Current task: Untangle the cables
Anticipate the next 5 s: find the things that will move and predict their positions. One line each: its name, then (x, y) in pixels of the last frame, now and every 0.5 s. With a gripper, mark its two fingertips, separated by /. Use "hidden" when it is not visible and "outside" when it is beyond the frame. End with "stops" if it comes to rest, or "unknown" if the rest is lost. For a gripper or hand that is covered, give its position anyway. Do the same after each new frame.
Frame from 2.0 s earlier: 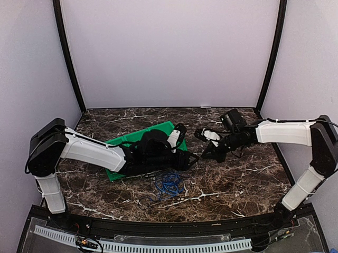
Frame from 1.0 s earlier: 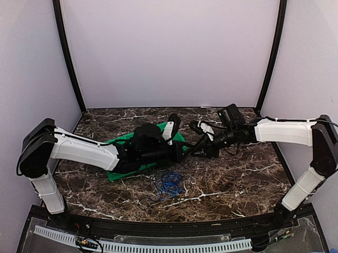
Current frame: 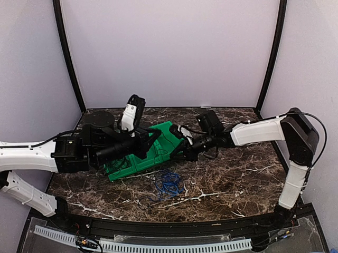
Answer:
thin black cable: (160, 148) (127, 99) (144, 120) (148, 121) (150, 121) (150, 121) (149, 123) (149, 123) (122, 114) (117, 133) (118, 150)
robot's left gripper: (159, 130)/(160, 130) (124, 84)/(124, 84) (143, 102)/(144, 102) (145, 102)/(145, 101) (148, 101)/(148, 101) (152, 102)/(153, 102) (151, 99)/(151, 99) (149, 99)/(149, 99) (107, 89)/(107, 89) (107, 107)/(108, 106) (115, 126)/(116, 126)
robot's right gripper: (171, 158)/(172, 156) (183, 162)/(185, 158) (184, 132)/(184, 123) (165, 144)/(163, 137) (158, 144)/(157, 134) (150, 132)/(154, 123) (147, 133)/(150, 124) (149, 131)/(149, 131) (156, 139)/(156, 137) (181, 146)/(181, 139) (205, 150)/(206, 143)

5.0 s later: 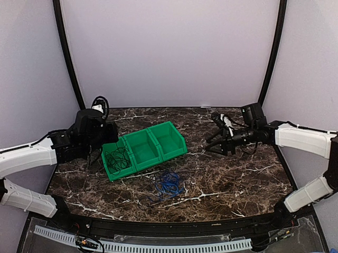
thin black cable: (118, 152) (118, 159) stops
robot's left gripper: (116, 126)/(116, 126) (118, 146)/(118, 146) (122, 156)/(122, 155) (115, 146)/(121, 145) (117, 140)/(126, 140) (152, 155)/(162, 159) (162, 165)/(172, 168) (163, 162)/(172, 167) (164, 156)/(169, 164) (165, 161)/(169, 170) (174, 170)/(175, 174)
robot's right gripper: (206, 149)/(207, 142) (208, 147)/(209, 139) (208, 147)/(209, 139) (208, 148)/(209, 139) (208, 148)/(209, 139) (207, 155)/(208, 147) (205, 159)/(206, 150) stops

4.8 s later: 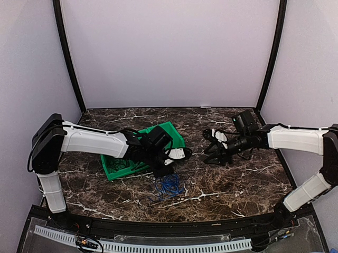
long dark cable: (166, 184) (166, 183) (167, 176) (166, 169) (161, 159) (154, 149) (132, 131) (119, 111) (135, 100) (145, 88) (103, 75)
dark blue cable: (161, 192) (161, 192) (161, 192) (162, 191) (162, 191) (161, 192) (161, 193) (164, 192) (178, 186) (201, 181) (203, 177)
bright blue cable: (168, 184) (168, 184) (169, 183) (170, 182) (170, 182) (168, 185) (168, 187) (172, 187) (185, 183) (209, 179) (213, 176)
bright blue cable: (170, 188) (170, 188) (170, 187) (170, 186) (170, 186) (170, 188) (170, 190) (174, 189) (187, 185) (211, 181) (217, 176)
robot's left gripper: (171, 167)/(173, 174) (176, 167)/(176, 167) (181, 129)/(181, 130) (170, 127)/(170, 127) (153, 110)/(153, 110) (137, 97)/(137, 97) (113, 56)/(113, 56) outside outside outside outside
robot's right gripper: (204, 162)/(205, 153) (204, 162)/(205, 153) (202, 155)/(202, 148) (174, 163)/(175, 154) (161, 154)/(163, 149) (151, 178)/(153, 171) (151, 181)/(152, 178) (158, 186)/(160, 182) (183, 177)/(185, 173) (206, 176)/(211, 166) (218, 156)/(221, 144)

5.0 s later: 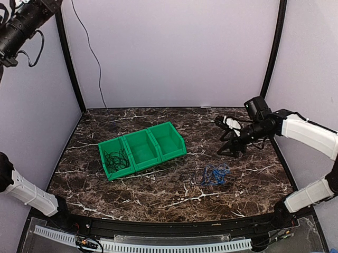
long dark cable: (99, 74) (143, 103) (127, 101) (138, 98) (150, 108) (152, 116) (151, 122) (150, 127) (146, 139) (144, 151) (145, 158)
robot's left gripper: outside (115, 19)/(115, 19) outside outside (128, 6)/(129, 6) (137, 47)/(137, 47) (124, 74)/(124, 74) (125, 59)/(125, 59) (120, 75)/(121, 75) (139, 114)/(139, 114) (143, 146)/(144, 146)
robot's right gripper: (218, 153)/(221, 140) (215, 149)/(217, 137) (224, 159)/(228, 147) (223, 158)/(227, 145) (223, 158)/(226, 146) (223, 159)/(226, 146) (222, 160)/(226, 148) (222, 160)/(226, 148) (222, 161)/(226, 149) (222, 161)/(226, 149) (222, 164)/(226, 152)

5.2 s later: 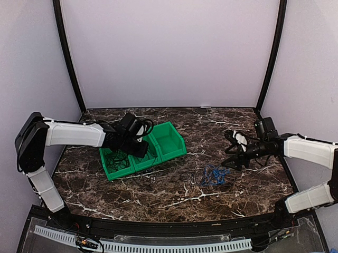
long dark cable: (145, 161) (145, 161) (145, 161) (145, 161) (145, 160) (144, 153) stops
robot's left gripper: (145, 151)/(146, 151) (138, 136)/(149, 138) (146, 174)/(160, 181) (139, 180)/(148, 192) (144, 185)/(145, 185) (150, 137)/(151, 137) (149, 135)/(149, 135) (144, 142)/(145, 143) (143, 148)/(146, 149) (136, 135)/(145, 138) (178, 165)/(185, 174)

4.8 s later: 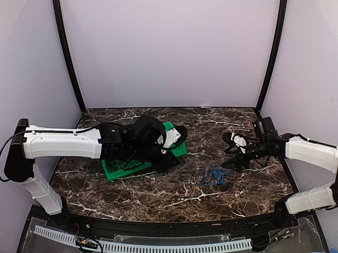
dark blue cable: (203, 177) (203, 177) (203, 176) (202, 169) (189, 154) (160, 130) (119, 107) (89, 89) (120, 105) (135, 120) (137, 101)
bright blue cable: (213, 176) (213, 176) (213, 176) (213, 175) (209, 176) (202, 181) (179, 177) (160, 173) stops
bright blue cable: (217, 176) (217, 176) (217, 176) (216, 176) (212, 178) (206, 181) (203, 179) (202, 176) stops
robot's left gripper: (171, 153)/(178, 162) (183, 174)/(189, 183) (191, 179)/(192, 180) (190, 150)/(190, 150) (176, 130)/(177, 130) (133, 92)/(133, 92) (42, 24)/(42, 23) (69, 43)/(70, 42) (104, 61)/(104, 61) (123, 77)/(124, 77) (129, 58)/(129, 58)
robot's right gripper: (222, 166)/(226, 152) (222, 167)/(225, 154) (222, 166)/(225, 153) (211, 160)/(212, 143) (189, 167)/(188, 151) (185, 177)/(185, 174) (188, 179)/(188, 177) (201, 166)/(201, 165) (193, 154)/(194, 143) (171, 143)/(171, 128) (164, 127)/(163, 109)

